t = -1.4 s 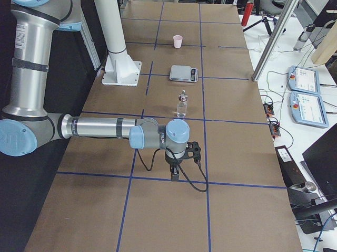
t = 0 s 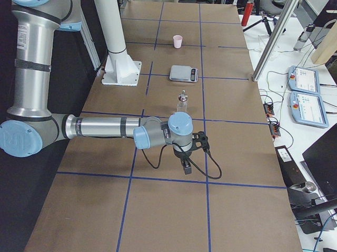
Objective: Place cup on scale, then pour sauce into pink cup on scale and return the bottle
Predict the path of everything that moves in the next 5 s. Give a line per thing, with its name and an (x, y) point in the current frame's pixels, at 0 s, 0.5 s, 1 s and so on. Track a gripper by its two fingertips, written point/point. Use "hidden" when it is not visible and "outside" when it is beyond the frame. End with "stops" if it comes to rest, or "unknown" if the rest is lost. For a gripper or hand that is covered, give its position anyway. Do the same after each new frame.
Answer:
pink cup: (178, 41) (178, 41) (178, 41) (178, 41) (178, 41) (178, 41) (178, 41) (178, 42) (178, 42) (178, 43) (180, 49)
robot's left gripper: outside outside outside outside (192, 2)/(187, 4) (189, 15)/(187, 18) (183, 29)/(183, 31) (181, 35)/(181, 38) (178, 39)/(178, 40) (178, 40)/(177, 40) (181, 46)/(181, 46)
robot's right gripper: (180, 155)/(185, 172) (188, 148)/(196, 164) (194, 141)/(202, 157) (195, 131)/(201, 146) (194, 126)/(199, 141) stops

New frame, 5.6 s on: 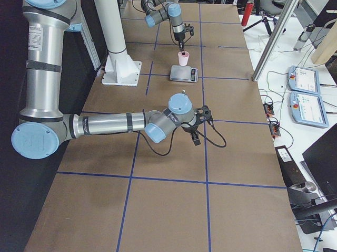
robot's left gripper: (184, 55)/(184, 55) (186, 60)/(186, 60) (184, 61)/(184, 63) (185, 55)/(185, 59) (188, 30)/(184, 36) (197, 4)/(192, 10) outside outside outside stops
robot's right gripper: (192, 127)/(198, 142) (192, 127)/(198, 142) (193, 127)/(198, 142) (193, 127)/(198, 142) (192, 119)/(197, 134) (185, 95)/(188, 109) (180, 74)/(180, 86) (173, 82)/(173, 93) (176, 95)/(178, 106) (180, 102)/(182, 113) (183, 103)/(186, 114)

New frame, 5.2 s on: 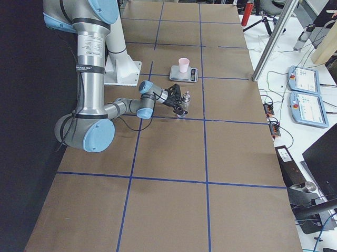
clear glass sauce bottle: (184, 106) (185, 102) (187, 97) (191, 87) (194, 78) (195, 76) (194, 74) stops
robot's right gripper: (185, 103)/(187, 114) (188, 102)/(189, 110) (189, 96)/(190, 104) (193, 86)/(195, 92) (196, 78)/(198, 82) (197, 76)/(199, 80) (196, 75)/(199, 79) (193, 77)/(196, 77) (191, 75)/(193, 73) (192, 77)/(195, 74) (195, 77)/(197, 72)

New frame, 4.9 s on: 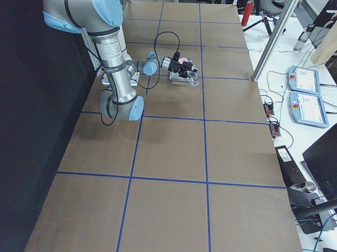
clear glass sauce bottle: (192, 74) (192, 72) (192, 70) (192, 69) (191, 68) stops
robot's right gripper: (194, 77)/(197, 72) (196, 76)/(198, 69) (196, 73)/(197, 65) (194, 71)/(195, 62) stops

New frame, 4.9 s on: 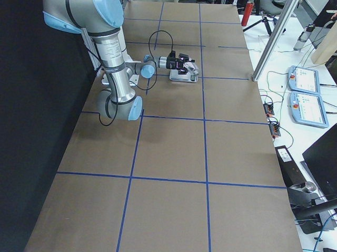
clear glass sauce bottle: (191, 67) (192, 63) (192, 61) (189, 66) (187, 71) (185, 76) (184, 85) (184, 93) (184, 94) (184, 96) (184, 98)
robot's right gripper: (194, 71)/(195, 62) (194, 68)/(196, 61) (194, 63)/(198, 60) (192, 59)/(195, 60) (189, 64)/(191, 69) (188, 75)/(188, 81) (187, 84)/(187, 91) (187, 92)/(187, 99) (187, 94)/(188, 101) stops

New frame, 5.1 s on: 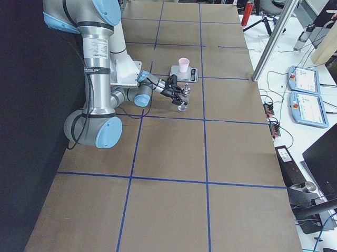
clear glass sauce bottle: (184, 98) (184, 101) (184, 103) stops
robot's right gripper: (187, 96)/(187, 103) (187, 101)/(187, 108) (187, 102)/(187, 109) (187, 102)/(187, 109) (186, 101)/(186, 110) (186, 100)/(186, 110) (184, 100)/(184, 109) (178, 99)/(178, 109) (174, 103)/(175, 112) (176, 111)/(178, 119) (184, 119)/(189, 127)

